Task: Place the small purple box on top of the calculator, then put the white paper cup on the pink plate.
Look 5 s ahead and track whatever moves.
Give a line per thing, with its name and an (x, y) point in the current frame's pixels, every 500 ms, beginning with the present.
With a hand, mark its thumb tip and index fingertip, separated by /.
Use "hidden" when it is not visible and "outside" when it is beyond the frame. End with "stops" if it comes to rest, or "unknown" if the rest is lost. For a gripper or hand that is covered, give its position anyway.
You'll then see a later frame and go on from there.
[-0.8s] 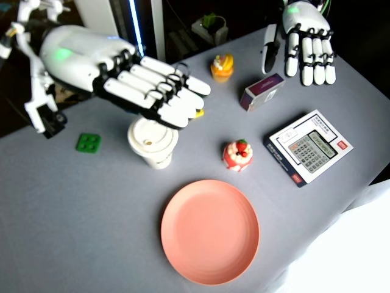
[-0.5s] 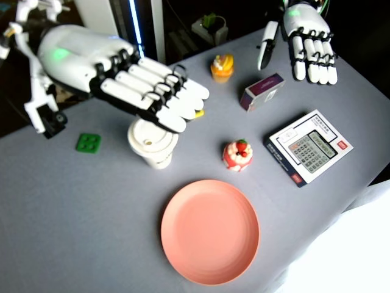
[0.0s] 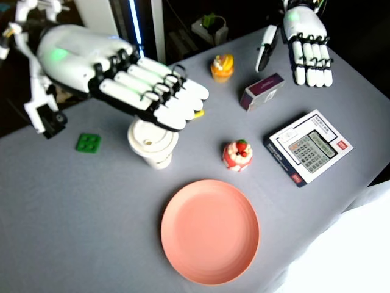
small purple box: (262, 92) (262, 92) (260, 91) (274, 88) (298, 98) (313, 121) (313, 131) stops
left robot hand: (169, 102)/(207, 95) (170, 103)/(209, 96) (170, 104)/(208, 98) (170, 105)/(208, 100) (171, 105)/(209, 101) (171, 107)/(210, 102) (170, 108)/(208, 105) (168, 109)/(205, 103) (164, 111)/(198, 110) (161, 120)/(197, 130) (158, 126)/(191, 145)
right robot hand: (258, 71)/(300, 84) (247, 78)/(282, 101) (252, 81)/(268, 106) (267, 83)/(280, 104) (287, 96)/(309, 110) (300, 121)/(328, 132) (294, 128)/(332, 151) (289, 115)/(345, 140) (293, 96)/(354, 109) (294, 90)/(354, 96) (296, 91)/(353, 96)

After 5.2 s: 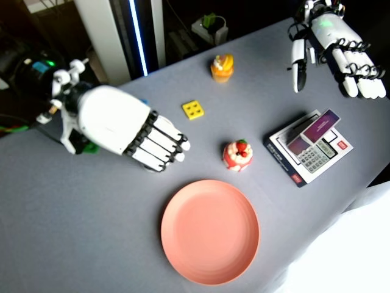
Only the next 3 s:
white paper cup: (151, 145) hidden (197, 175) (211, 206) (211, 212) stops
left robot hand: (155, 127)/(187, 148) (166, 132)/(198, 150) (198, 162)/(238, 195) (204, 186)/(249, 229) (213, 184)/(261, 247) (218, 174)/(268, 232) (214, 161)/(271, 218)
right robot hand: (297, 92)/(353, 96) (293, 93)/(342, 98) (288, 89)/(333, 93) (290, 88)/(339, 92) stops

